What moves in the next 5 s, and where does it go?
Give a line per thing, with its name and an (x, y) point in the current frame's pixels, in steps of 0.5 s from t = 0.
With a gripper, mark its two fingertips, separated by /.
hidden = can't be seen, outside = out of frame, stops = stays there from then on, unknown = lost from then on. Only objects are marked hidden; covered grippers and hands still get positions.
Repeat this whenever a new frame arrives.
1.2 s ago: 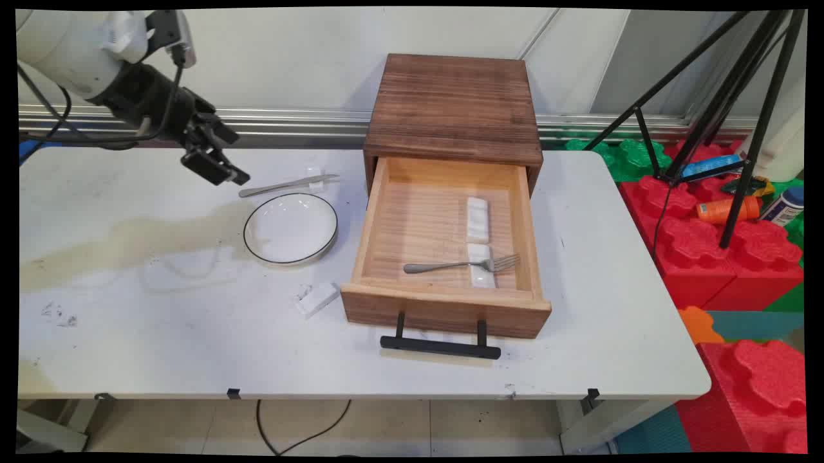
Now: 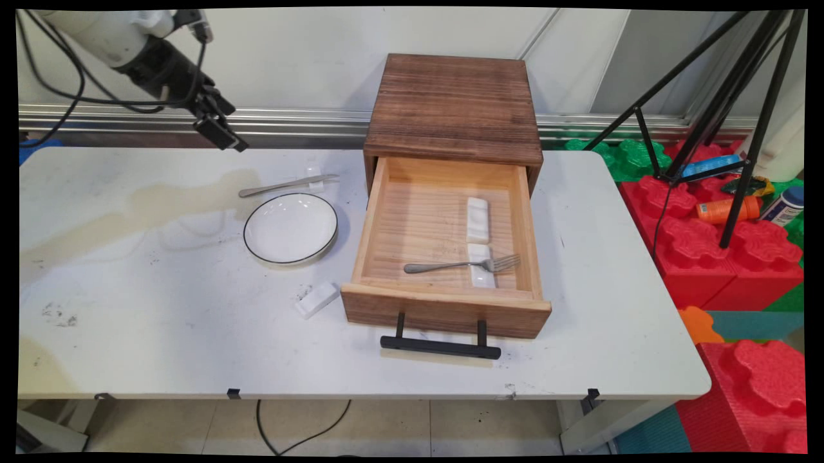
silver table knife: (290, 184) (290, 184) (290, 184) (290, 184) (290, 184) (290, 184) (290, 184) (287, 180) (284, 166) (278, 139) (281, 113)
black robot gripper: (243, 148)/(232, 111) (257, 144)/(248, 109) (266, 158)/(261, 125) (274, 168)/(270, 137) (281, 179)/(278, 149) (285, 186)/(284, 159) (290, 189)/(288, 171) (290, 184)/(289, 173) (289, 171)/(288, 164) (283, 144)/(282, 136) (285, 119)/(284, 111)

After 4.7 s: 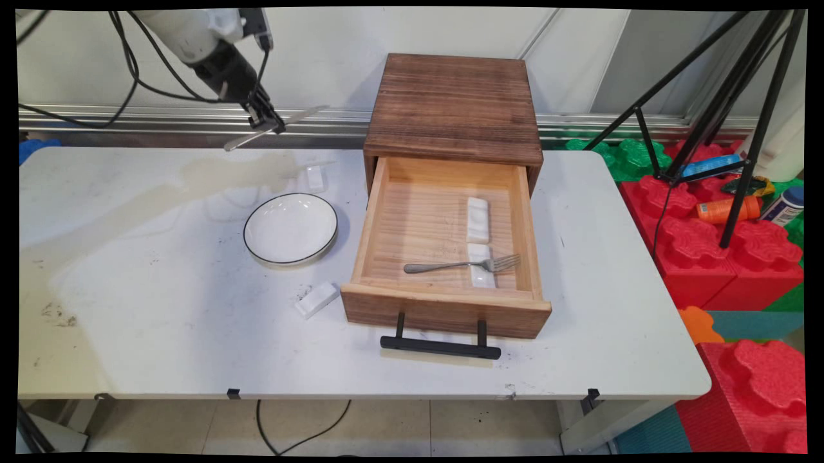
silver table knife: (276, 126) (292, 103) (326, 88) (370, 88) (412, 104) (428, 135) (444, 165) (455, 192) (449, 203) (444, 208) (443, 212)
black robot gripper: (281, 131)/(279, 123) (295, 110)/(294, 102) (328, 97)/(327, 88) (372, 97)/(370, 88) (413, 113)/(412, 104) (429, 143)/(428, 134) (445, 172)/(444, 164) (456, 198)/(455, 190) (450, 208)/(450, 201) (445, 213)/(445, 205) (447, 217)/(447, 210)

